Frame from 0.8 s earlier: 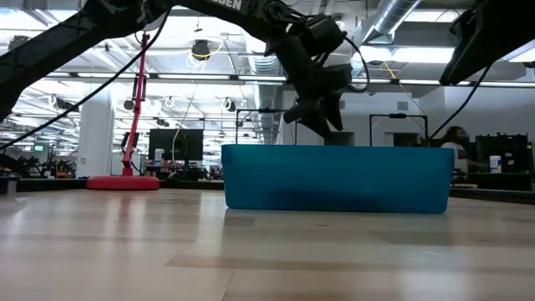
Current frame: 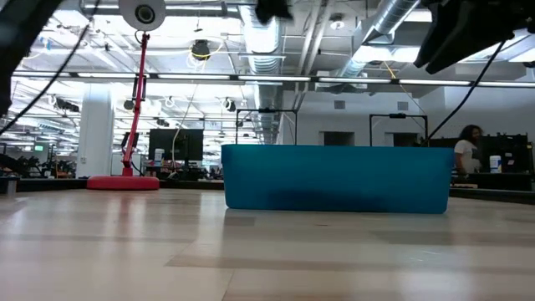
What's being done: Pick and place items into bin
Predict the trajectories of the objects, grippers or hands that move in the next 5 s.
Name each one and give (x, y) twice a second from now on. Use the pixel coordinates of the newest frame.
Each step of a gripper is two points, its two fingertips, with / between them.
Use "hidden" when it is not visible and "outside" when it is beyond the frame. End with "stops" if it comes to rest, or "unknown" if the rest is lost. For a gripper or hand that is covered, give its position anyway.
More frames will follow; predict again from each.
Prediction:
robot's left gripper: (295, 24)/(292, 9) outside (245, 28)/(247, 11) (210, 30)/(207, 11) (190, 42)/(183, 23) (191, 44)/(183, 28) (189, 43)/(178, 25) (189, 44)/(179, 24) (156, 43)/(137, 21) (121, 29)/(82, 2) (141, 88)/(119, 68)
robot's right gripper: (427, 72)/(416, 67) outside/(402, 19) outside outside outside (462, 23)/(443, 44) (469, 18)/(443, 36) (492, 14)/(458, 32) (496, 13)/(462, 32) stops

